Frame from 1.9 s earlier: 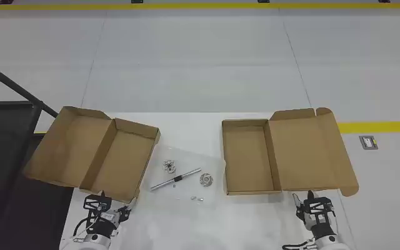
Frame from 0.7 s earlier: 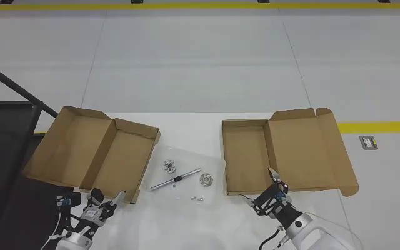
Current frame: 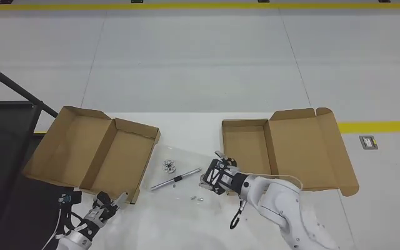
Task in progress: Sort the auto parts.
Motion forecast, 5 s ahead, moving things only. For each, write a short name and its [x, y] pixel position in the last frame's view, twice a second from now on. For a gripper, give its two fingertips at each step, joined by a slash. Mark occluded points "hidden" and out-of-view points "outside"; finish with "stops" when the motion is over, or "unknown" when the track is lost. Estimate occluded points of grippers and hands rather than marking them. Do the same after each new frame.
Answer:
flat metal flange: [206, 180] hidden hidden hidden [206, 180] [205, 179] [205, 172] [212, 162] hidden hidden hidden
robot's right gripper: [199, 189]/[218, 152] [191, 184]/[205, 148] [194, 202]/[198, 165] [201, 198]/[203, 171] [203, 189]/[204, 173] [205, 186]/[206, 177] [196, 174]/[197, 168] [206, 169]/[208, 162] [241, 155]/[245, 150] [247, 151]/[251, 147] [241, 153]/[252, 143]

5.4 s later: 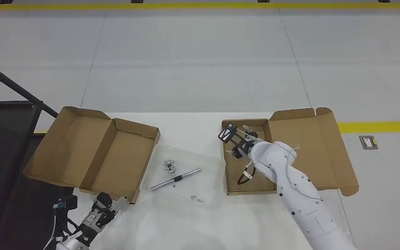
robot's right gripper: [226, 154]/[247, 128] [198, 177]/[209, 139] [195, 185]/[203, 147] [188, 192]/[190, 174] [191, 204]/[191, 187] [191, 206]/[191, 192] [192, 205]/[191, 191] [192, 203]/[191, 194] [190, 194]/[190, 194] [179, 167]/[179, 167] [193, 183]/[193, 183]

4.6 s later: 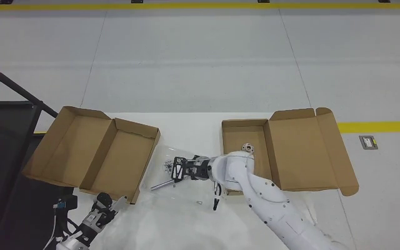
small silver bolt: [199, 202] [199, 202] hidden hidden hidden hidden hidden hidden hidden [179, 163] hidden
robot's right gripper: [183, 168]/[183, 167] [194, 188]/[194, 188] [195, 202]/[194, 195] [199, 209]/[196, 201] [202, 208]/[199, 199] [201, 208]/[199, 199] [201, 208]/[199, 200] [198, 200]/[198, 200] [184, 178]/[183, 178] [180, 164]/[180, 163] [227, 161]/[227, 161]

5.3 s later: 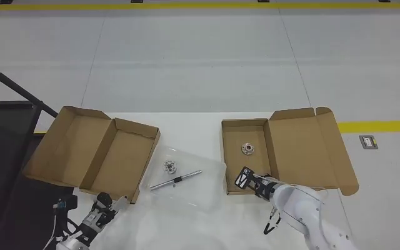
small silver bolt: hidden hidden hidden hidden [263, 181] [262, 181] [258, 179] [256, 176] [254, 172] stops
robot's left gripper: [104, 196]/[125, 200] [104, 196]/[125, 200] [104, 196]/[125, 200] [105, 193]/[127, 202] [135, 182]/[166, 207] [142, 181]/[173, 208] [158, 158]/[186, 182] [156, 159]/[184, 181] [158, 156]/[186, 175] [163, 158]/[184, 172] [168, 159]/[180, 166]
robot's right gripper: [253, 181]/[253, 180] [255, 172]/[256, 172] [246, 171]/[256, 158] [212, 173]/[225, 141] [216, 206]/[230, 166] [218, 208]/[236, 169] [239, 207]/[267, 172] stops

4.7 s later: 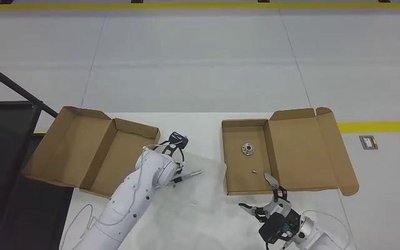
robot's left gripper: [167, 161]/[179, 168] [163, 158]/[175, 166] [139, 155]/[154, 162] [126, 145]/[142, 148] [119, 141]/[133, 140] [120, 145]/[134, 145] [113, 144]/[141, 143] [120, 141]/[155, 149] [154, 157]/[178, 191] [165, 161]/[183, 193] [174, 169]/[183, 187]

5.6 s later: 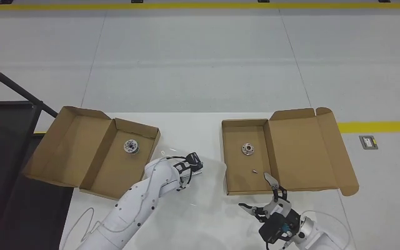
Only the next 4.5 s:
metal shaft with black band: [176, 180] [178, 175] [180, 169] [160, 158] [138, 160] [132, 166] [131, 170] [130, 173] [130, 174] hidden
robot's left gripper: [175, 173]/[181, 186] [178, 178]/[179, 179] [184, 172]/[184, 173] [169, 155]/[169, 156] [130, 155]/[130, 155] [124, 158]/[124, 159] [126, 165]/[127, 166] [120, 153]/[135, 176] [130, 145]/[149, 177] [165, 138]/[173, 175]

